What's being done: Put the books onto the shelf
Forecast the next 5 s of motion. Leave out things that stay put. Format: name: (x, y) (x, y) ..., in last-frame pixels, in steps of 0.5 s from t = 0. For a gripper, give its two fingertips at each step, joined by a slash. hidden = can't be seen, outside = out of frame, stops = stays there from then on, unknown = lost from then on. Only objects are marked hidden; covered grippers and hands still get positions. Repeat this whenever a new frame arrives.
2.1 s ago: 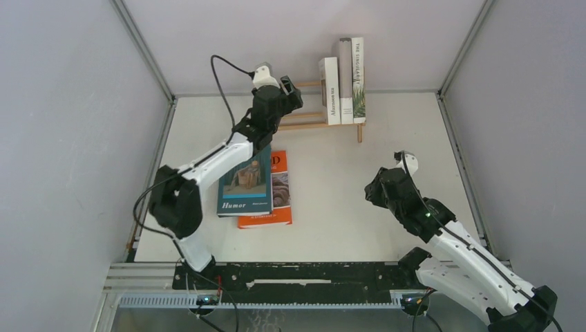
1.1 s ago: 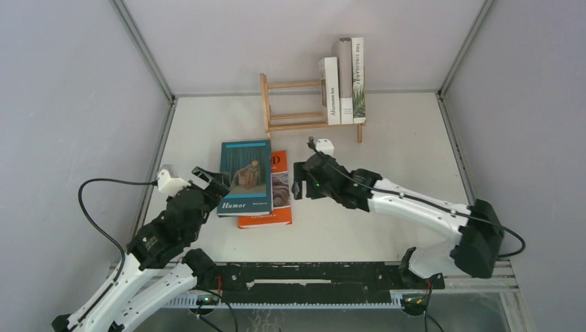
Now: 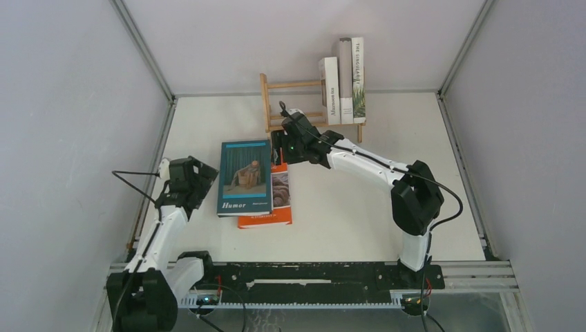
teal Humor book: (245, 178) (245, 178) (246, 178) (248, 177) (251, 176) (254, 175) (257, 172) (259, 170) (259, 168) (258, 170) (252, 168)
robot's left gripper: (203, 194)/(215, 172) (207, 194)/(214, 171) (214, 188)/(220, 166) (222, 183)/(224, 165) (225, 180)/(226, 164) (227, 172)/(226, 157) (234, 171)/(233, 156) (242, 164)/(243, 149) (246, 168)/(253, 153) (244, 174)/(253, 164) (241, 171)/(247, 164)
robot's right gripper: (273, 160)/(290, 157) (266, 159)/(280, 156) (264, 158)/(270, 157) (267, 165)/(271, 164) (269, 163)/(274, 162) (270, 163)/(275, 162) (272, 163)/(277, 162) (277, 166)/(281, 165) stops

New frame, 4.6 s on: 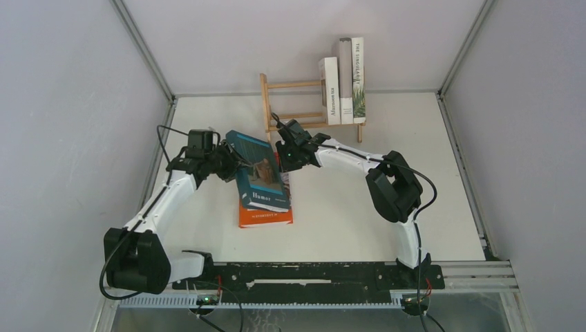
teal Humor book: (257, 171) (250, 167) (242, 162) (225, 161) (233, 133) (246, 104) (271, 83) (276, 79) (273, 80) (273, 83) (270, 84)
robot's left gripper: (244, 172)/(251, 165) (239, 171)/(246, 164) (230, 163)/(238, 157) (215, 163)/(223, 157) (220, 135)/(230, 131) (238, 105)/(250, 101) (267, 83)/(278, 81) (269, 74)/(279, 72) (268, 81)/(277, 80) (268, 85)/(278, 83) (264, 92)/(281, 88)
robot's right gripper: (280, 171)/(285, 170) (281, 168)/(285, 167) (290, 166)/(294, 165) (305, 186)/(310, 185) (325, 191)/(330, 190) (332, 184)/(338, 184) (339, 177)/(344, 177) (342, 173)/(347, 173) (336, 175)/(341, 175) stops

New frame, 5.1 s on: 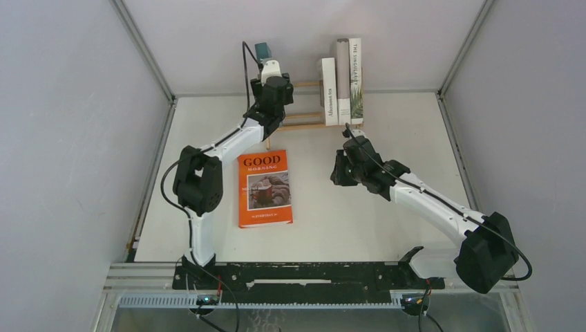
robot's left gripper: (263, 92)/(282, 89) (249, 83)/(270, 78) (222, 107)/(245, 97) (221, 173)/(241, 161) (225, 193)/(240, 179) (233, 191)/(246, 177) (237, 190)/(248, 176) (237, 190)/(248, 176) (237, 193)/(248, 180) (237, 194)/(249, 179) (239, 202)/(251, 187)
robot's right gripper: (332, 178)/(337, 177) (329, 180)/(334, 180) (316, 179)/(321, 178) (301, 189)/(306, 188) (289, 190)/(294, 189) (289, 190)/(294, 190) (286, 196)/(291, 195) (284, 197)/(289, 197) (285, 199)/(286, 199) (290, 201)/(290, 201) (291, 195)/(291, 195)

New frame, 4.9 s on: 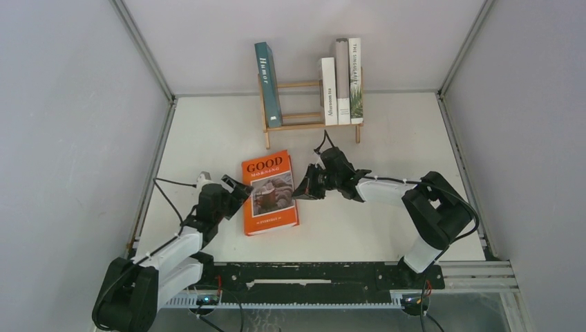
orange Good Morning book: (270, 193) (269, 194) (275, 195) (280, 198) (281, 199) (282, 199) (282, 199) (284, 198) (282, 196) (281, 196) (277, 199)
robot's left gripper: (239, 202)/(251, 187) (247, 199)/(258, 185) (254, 202)/(264, 189) (255, 208)/(266, 196) stops
robot's right gripper: (292, 196)/(292, 196) (292, 198)/(292, 198) (296, 196)/(296, 196) (299, 195)/(299, 195) (300, 195)/(300, 195) (311, 204)/(318, 208) (308, 205)/(315, 209) (304, 201)/(310, 204) (306, 204)/(306, 204) (301, 198)/(301, 198) (299, 201)/(299, 201)

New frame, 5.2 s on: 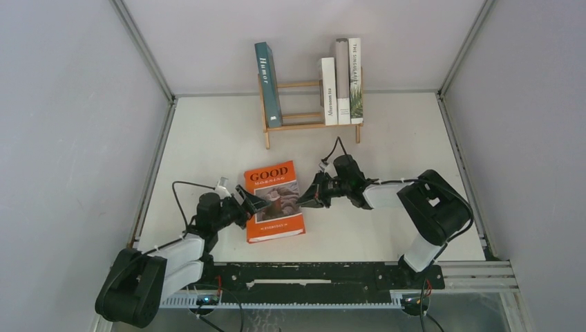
orange Good Morning book: (274, 202) (269, 205) (266, 204) (265, 204) (266, 205) (263, 204) (258, 190) (265, 165) (276, 128) (285, 93) (286, 77)
robot's left gripper: (261, 213)/(270, 201) (260, 212)/(267, 203) (257, 212)/(262, 205) (252, 209)/(257, 204) (251, 205)/(253, 203) (248, 205)/(249, 203) (242, 191)/(243, 189) (251, 165)/(254, 164) (260, 124)/(264, 123) (283, 96)/(288, 95) (284, 81)/(288, 81)
robot's right gripper: (295, 204)/(295, 204) (291, 209)/(291, 209) (290, 211)/(290, 211) (289, 211)/(291, 213) (293, 209)/(296, 211) (299, 204)/(302, 206) (310, 201)/(314, 202) (323, 200)/(328, 202) (333, 197)/(338, 198) (337, 194)/(342, 195) (340, 192)/(345, 193)

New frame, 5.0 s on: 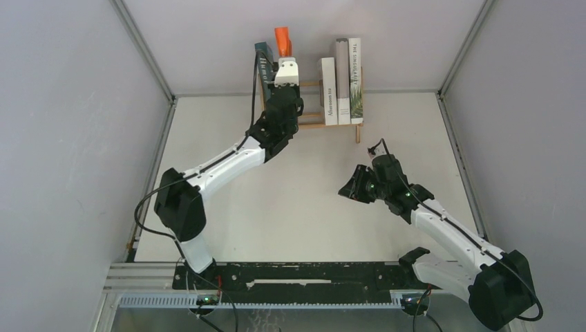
robot's left gripper: (284, 81)/(288, 81) (285, 84)/(289, 83) (280, 84)/(286, 84) (275, 84)/(290, 83) (274, 84)/(290, 83) (278, 88)/(282, 87) (277, 87)/(281, 87) (274, 81)/(278, 81) (279, 88)/(283, 88) (272, 94)/(289, 92) (270, 94)/(290, 91)

